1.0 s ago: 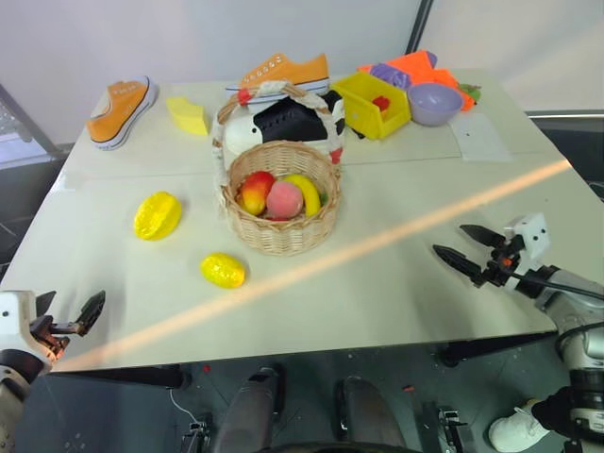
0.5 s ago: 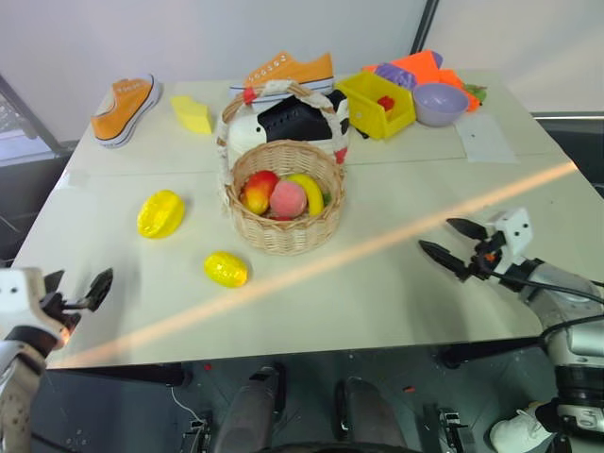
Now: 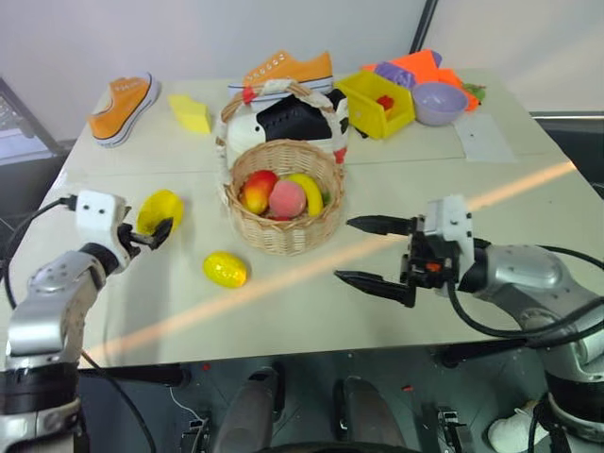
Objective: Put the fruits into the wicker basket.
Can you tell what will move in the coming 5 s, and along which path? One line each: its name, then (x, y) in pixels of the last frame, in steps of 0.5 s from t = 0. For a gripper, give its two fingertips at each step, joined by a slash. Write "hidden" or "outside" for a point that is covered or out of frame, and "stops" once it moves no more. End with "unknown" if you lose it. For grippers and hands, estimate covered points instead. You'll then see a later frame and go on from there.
yellow starfruit: (160, 214) (170, 209) (211, 208) (262, 207) (306, 207) stops
yellow lemon: (225, 269) (225, 269) (224, 269) (224, 269) (226, 268) (226, 268) (216, 271) (210, 254) (229, 203) (257, 197) (254, 198)
left gripper: (131, 207)/(173, 217) (146, 200)/(180, 212) (164, 199)/(196, 217) (187, 197)/(216, 224) (192, 219)/(217, 251) (221, 237)/(234, 276) (227, 243)/(229, 284) (226, 236)/(229, 275) (236, 186)/(255, 220) (269, 149)/(296, 183) (224, 188)/(251, 217)
right gripper: (345, 223)/(333, 273) (336, 226)/(321, 279) (342, 217)/(326, 269) (349, 204)/(331, 256) (354, 194)/(334, 246) (344, 195)/(326, 249) (342, 195)/(324, 248) (342, 194)/(323, 246) (346, 193)/(327, 244) (360, 192)/(338, 239) (357, 134)/(327, 158)

